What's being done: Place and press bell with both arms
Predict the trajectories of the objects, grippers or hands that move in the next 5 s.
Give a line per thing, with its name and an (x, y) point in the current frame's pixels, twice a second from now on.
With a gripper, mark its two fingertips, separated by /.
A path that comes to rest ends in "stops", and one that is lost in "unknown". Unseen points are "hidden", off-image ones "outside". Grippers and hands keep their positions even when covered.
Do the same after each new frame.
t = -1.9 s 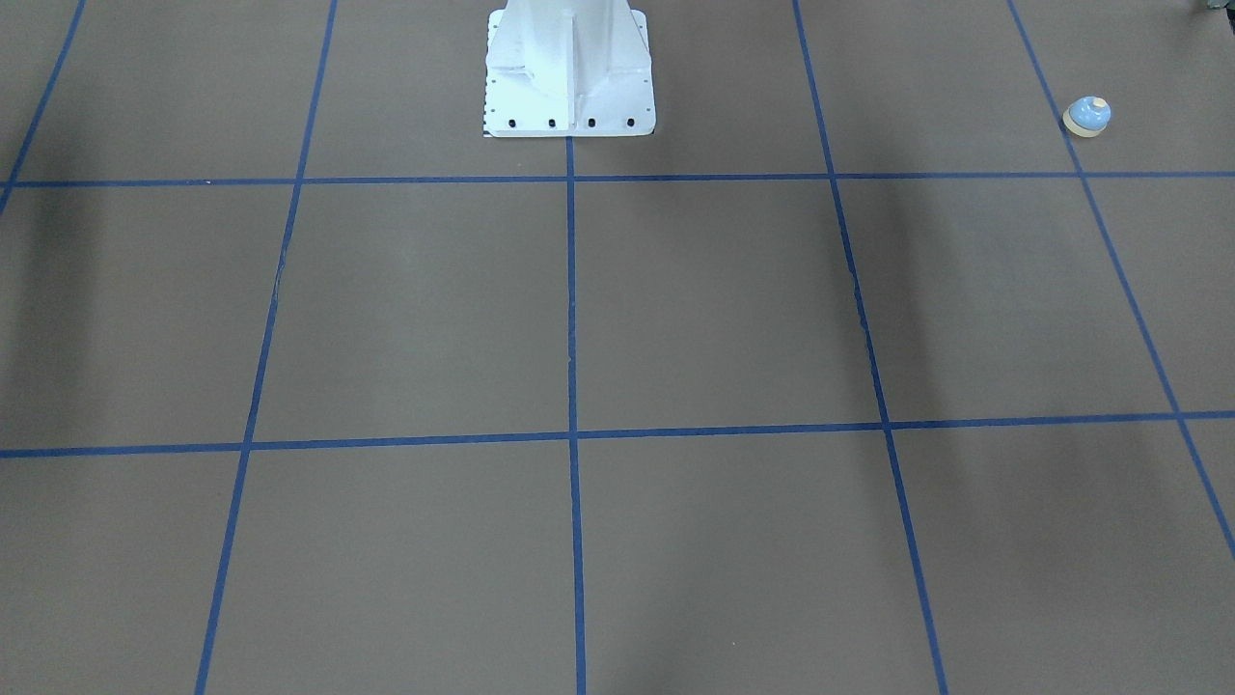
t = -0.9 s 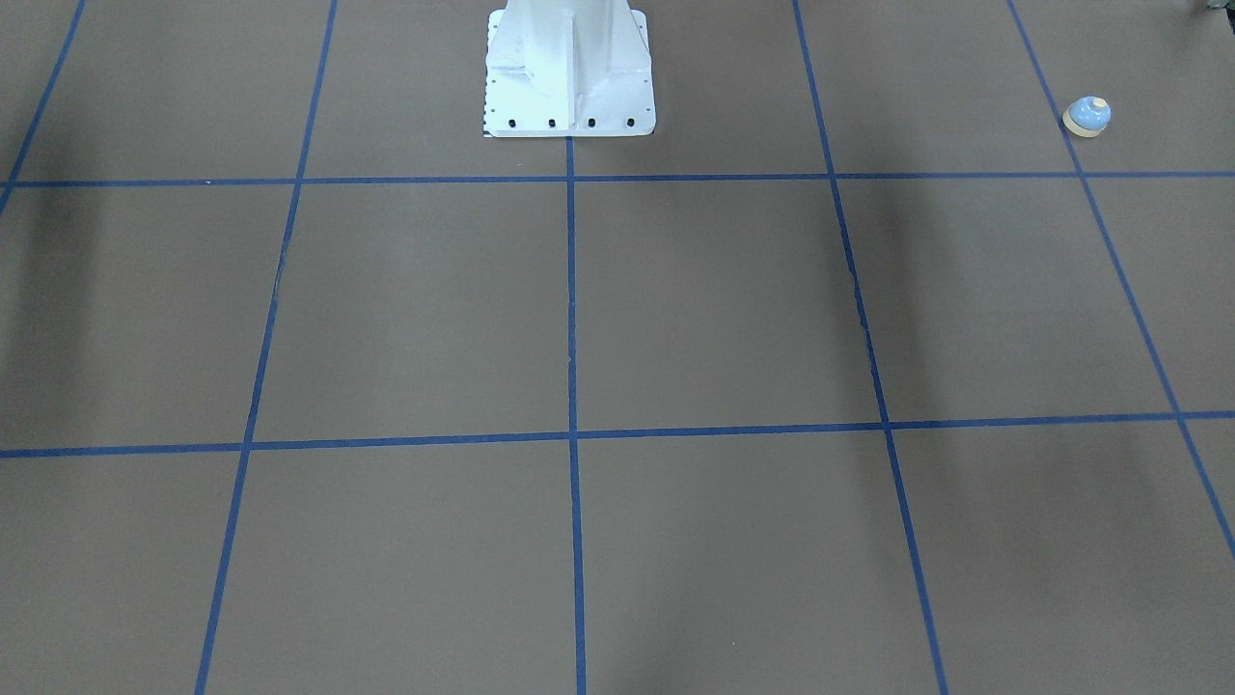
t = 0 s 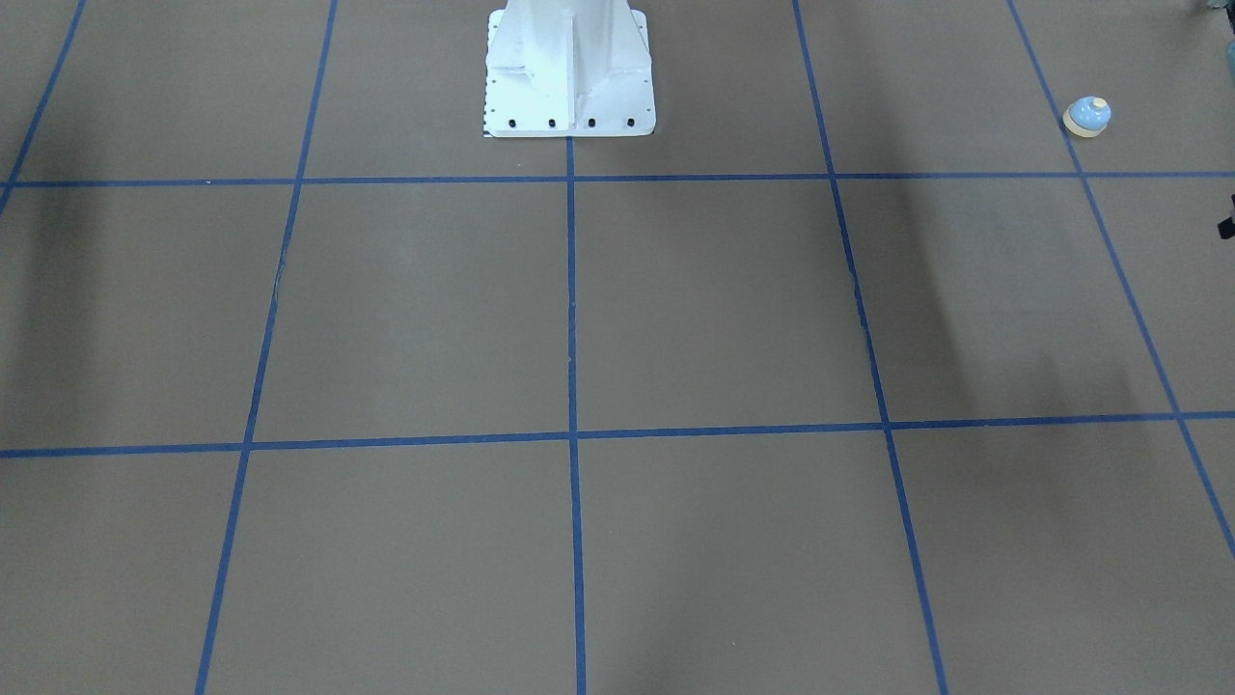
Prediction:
robot's left gripper: outside/(1220, 234) (1195, 201)/(1136, 192) (1145, 153)/(1090, 146) (1134, 127)/(1080, 121) (1134, 121)/(1080, 114) (1116, 128)/(1063, 122) (1103, 128)/(1050, 121) (1110, 119)/(1057, 112) stops

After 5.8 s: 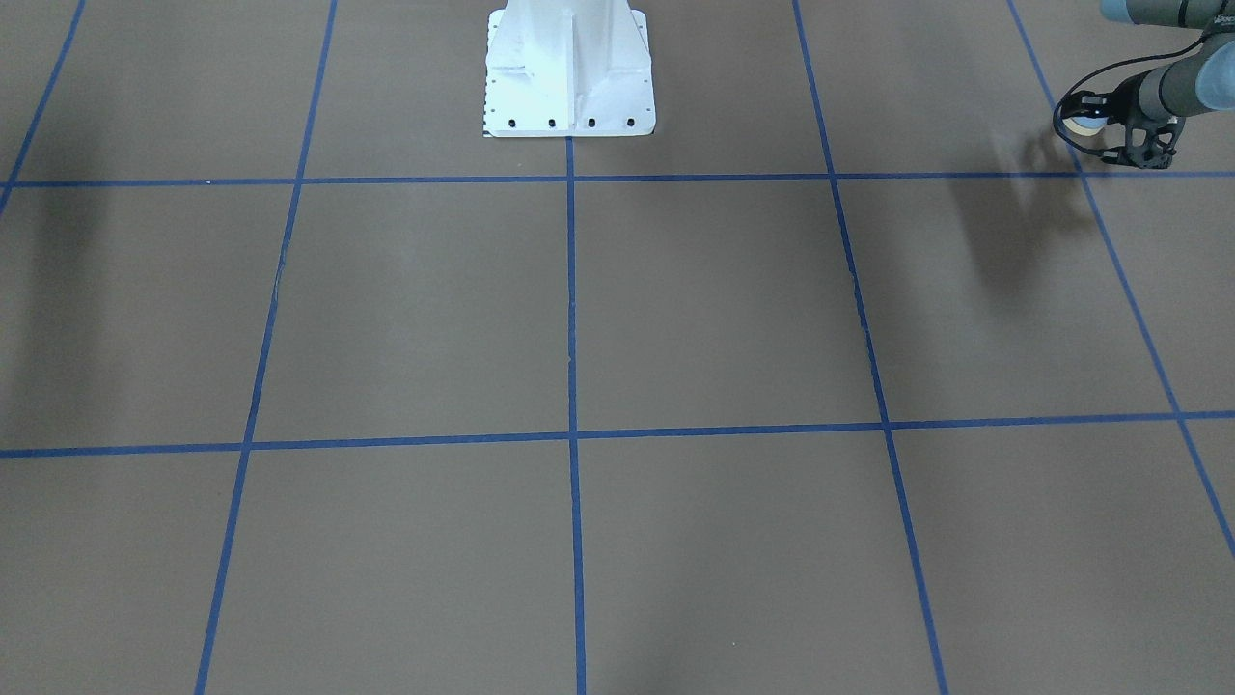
small blue bell: (1086, 118) (1084, 118) (1057, 129) (1017, 146) (959, 182) (884, 239) hidden hidden hidden hidden hidden
robot's left gripper: (1110, 118)/(1064, 112) (1103, 118)/(1066, 113) (1074, 113)/(1040, 105) (1029, 134)/(994, 126) (984, 189)/(945, 179) (919, 247)/(872, 238) (796, 279)/(744, 274) (657, 318)/(605, 320) (595, 318)/(548, 322) stops

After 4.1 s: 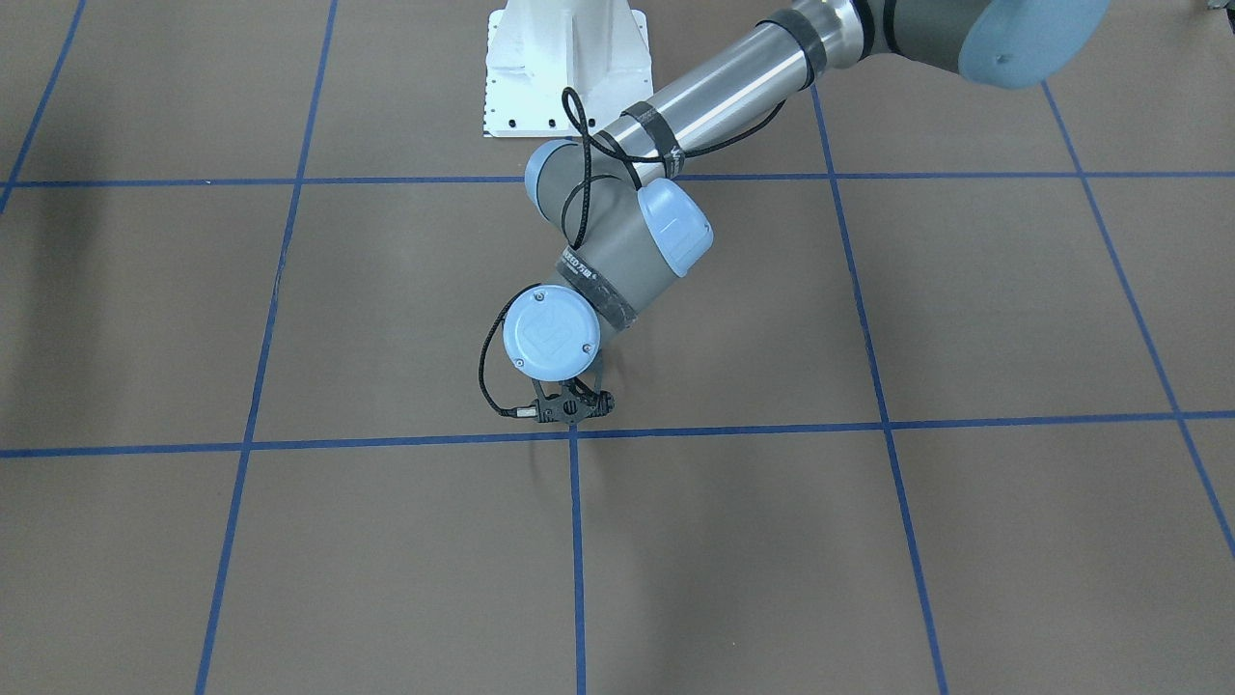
robot's left gripper: (594, 317)/(547, 322) (592, 320)/(547, 324) (592, 321)/(547, 325) (593, 322)/(547, 326) (593, 322)/(544, 326) (587, 321)/(529, 325) (639, 303)/(573, 308) (828, 271)/(765, 265) (972, 246)/(908, 236) (1016, 247)/(952, 238) (1018, 247)/(953, 238)
robot's right gripper: outside outside outside outside outside outside outside (226, 316)/(145, 342) (470, 284)/(401, 294) (558, 288)/(548, 288) (570, 312)/(570, 312)

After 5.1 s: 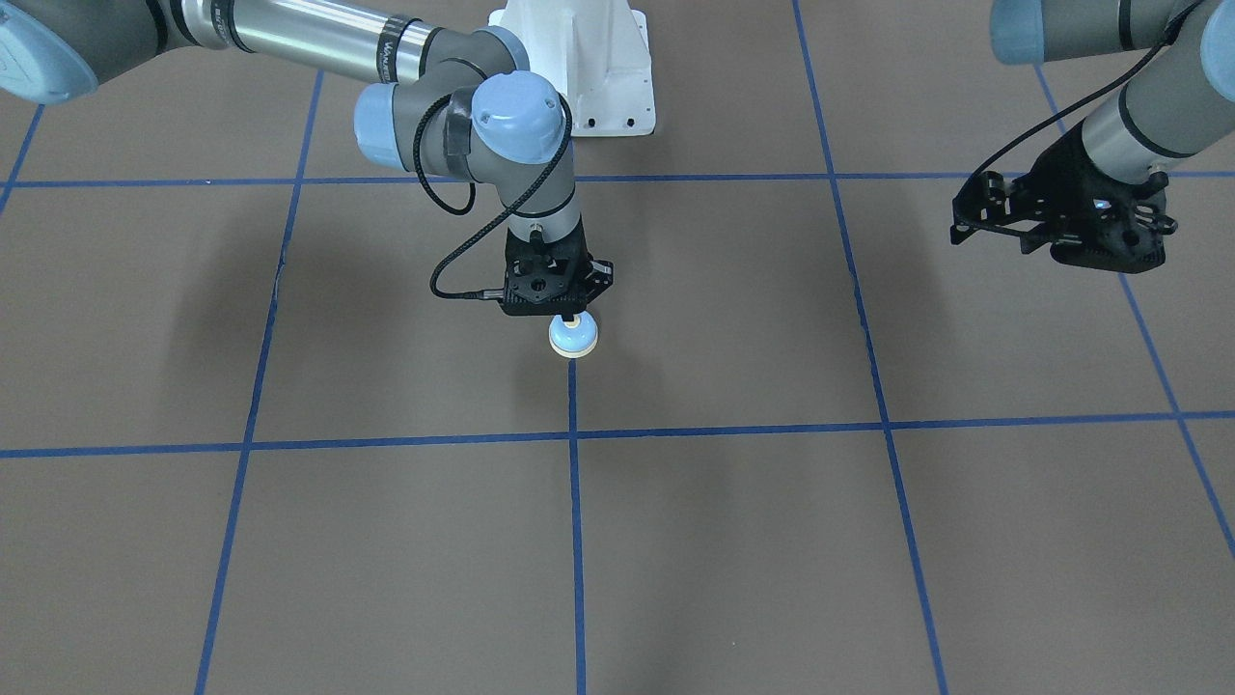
robot's left gripper: (1018, 247)/(953, 238) (1018, 247)/(953, 237) (1017, 246)/(951, 236) (1020, 246)/(953, 235) (1073, 248)/(1006, 233) (1192, 245)/(1118, 227) outside/(1185, 219) outside/(1198, 205) outside/(1202, 185) outside/(1207, 185) outside/(1213, 190)
robot's right gripper: (571, 319)/(571, 319) (569, 332)/(569, 332) (570, 334)/(570, 334) (483, 326)/(483, 326) (244, 333)/(234, 335) (15, 299)/outside outside outside outside stops

